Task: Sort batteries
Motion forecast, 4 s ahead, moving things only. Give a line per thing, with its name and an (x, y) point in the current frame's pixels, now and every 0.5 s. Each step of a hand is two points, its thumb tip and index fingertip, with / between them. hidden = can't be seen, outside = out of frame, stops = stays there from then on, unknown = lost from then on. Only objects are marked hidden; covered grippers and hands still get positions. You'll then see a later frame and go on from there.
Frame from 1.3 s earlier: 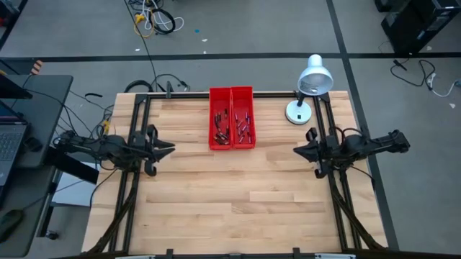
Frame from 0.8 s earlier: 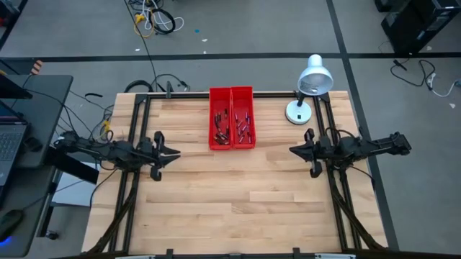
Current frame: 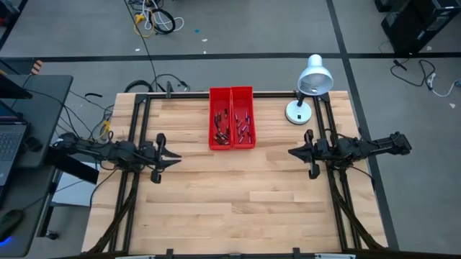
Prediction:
human hand: outside outside outside outside outside outside (0, 229)/(17, 217) (0, 227)/(13, 217) (0, 225)/(6, 215)

